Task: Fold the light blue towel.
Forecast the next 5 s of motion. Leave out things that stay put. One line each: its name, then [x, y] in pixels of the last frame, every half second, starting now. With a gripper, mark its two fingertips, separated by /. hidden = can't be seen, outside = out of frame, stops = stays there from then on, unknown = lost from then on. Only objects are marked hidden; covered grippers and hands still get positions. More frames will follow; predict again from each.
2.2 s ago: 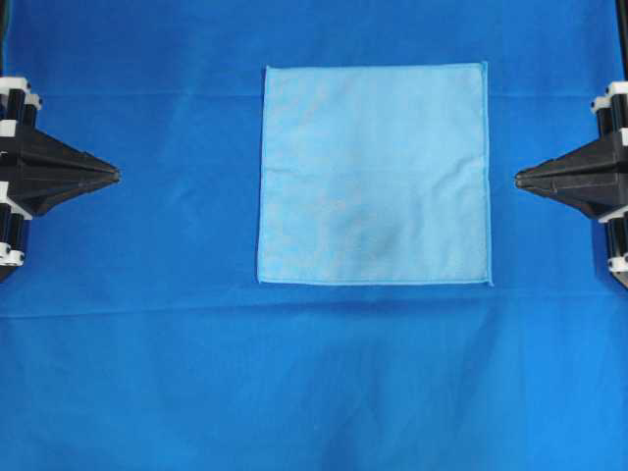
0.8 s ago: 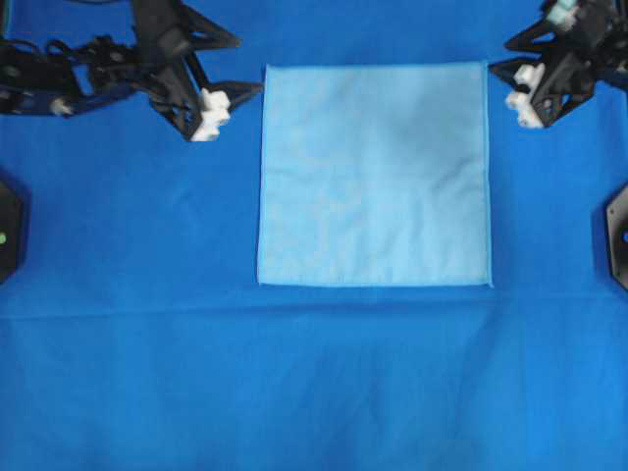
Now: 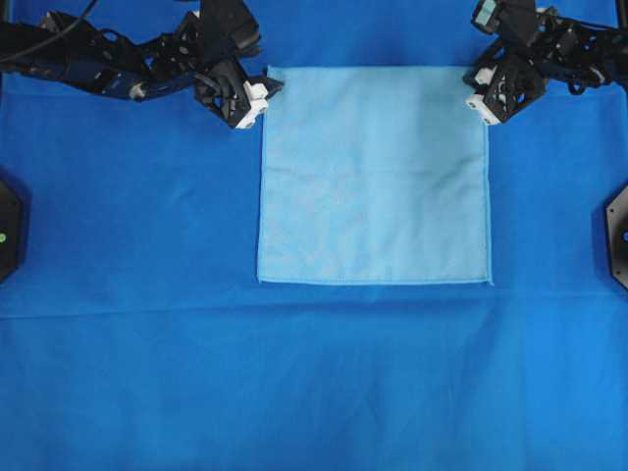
light blue towel: [375, 175] [376, 171] [377, 161] [377, 180] [377, 204] [377, 216] stops
robot's left gripper: [264, 41]/[289, 83] [269, 72]/[272, 79] [274, 44]/[277, 52] [276, 92]/[278, 100] [272, 193]/[272, 201] [273, 248]/[272, 257] [278, 241]/[274, 268] [285, 214]/[278, 267] [284, 148]/[284, 199] [279, 143]/[280, 190] [273, 166]/[273, 174]
robot's right gripper: [459, 83]/[483, 52] [466, 73]/[476, 60] [474, 54]/[485, 40] [473, 98]/[483, 83] [476, 187]/[484, 172] [475, 245]/[480, 228] [473, 249]/[478, 231] [465, 258]/[478, 206] [466, 198]/[488, 149] [461, 189]/[484, 143] [466, 172]/[473, 157]

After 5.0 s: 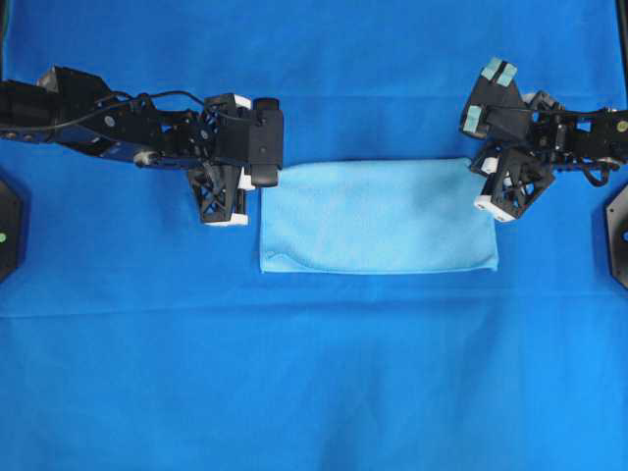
light blue towel: [378, 217] [385, 181] [389, 156] [388, 149] [375, 143] [335, 130] [349, 131] [433, 152] [424, 163] [373, 161] [363, 159]
robot's left gripper: [273, 166]/[273, 174] [278, 159]/[278, 167] [277, 136]/[276, 146] [276, 135]/[276, 145] [316, 224]/[313, 234] [336, 253]/[333, 264] [348, 254]/[345, 265] [452, 267]/[449, 277] [433, 274]/[431, 283] [340, 270]/[339, 279] [334, 262]/[332, 276]
robot's right gripper: [466, 172]/[473, 157] [470, 154]/[478, 138] [499, 116]/[509, 98] [497, 112]/[506, 94] [443, 49]/[453, 31] outside outside [427, 19]/[437, 0] [412, 42]/[421, 24] [336, 40]/[343, 23] [332, 41]/[339, 22]

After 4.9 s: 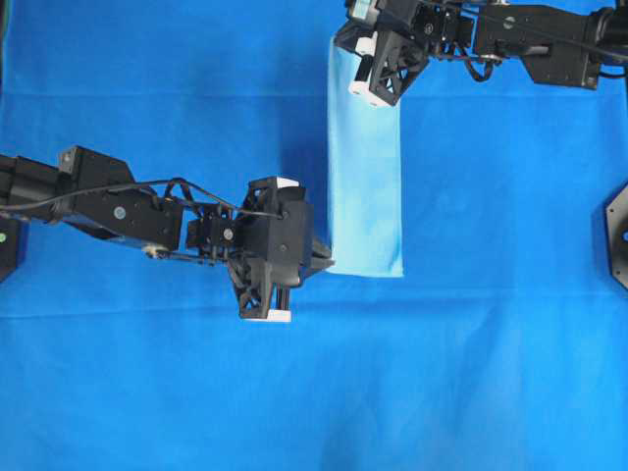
light blue towel: [365, 160] [353, 158] [344, 160] [344, 160] [344, 160] [344, 160] [346, 157] [348, 153] [347, 148] [344, 132] [342, 145]
robot's left gripper: [334, 266]/[333, 275] [329, 229]/[320, 291] [282, 199]/[273, 261] [225, 100]/[234, 162] [221, 93]/[232, 155] [261, 51]/[279, 106] [284, 27]/[306, 71] [296, 33]/[306, 53] [307, 37]/[310, 44] [306, 0]/[309, 8] [303, 37]/[306, 45]
robot's right gripper: [332, 41]/[340, 23] [330, 53]/[352, 3] [361, 62]/[384, 7] [430, 117]/[449, 63] [434, 124]/[453, 70] [402, 81]/[428, 33] [379, 79]/[403, 37] [384, 68]/[400, 43] [396, 68]/[406, 53] [398, 42]/[409, 26] [394, 59]/[405, 41]

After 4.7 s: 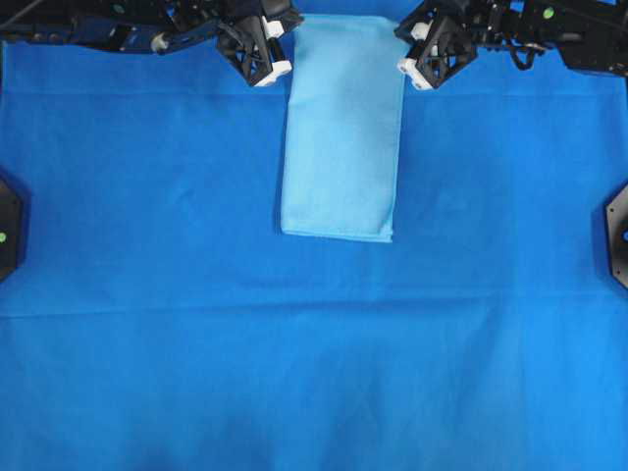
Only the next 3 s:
light blue towel: [342, 129] [341, 157] [340, 177] [339, 183] stops
robot's left gripper: [303, 7]/[306, 14] [301, 85]/[303, 94] [291, 190]/[291, 199] [293, 209]/[293, 218] [298, 184]/[295, 234] [268, 165]/[265, 216] [144, 132]/[143, 192]
robot's right gripper: [397, 39]/[408, 22] [395, 95]/[405, 75] [388, 169]/[396, 150] [384, 198]/[391, 179] [368, 221]/[384, 172] [385, 207]/[402, 148] [490, 172]/[505, 106]

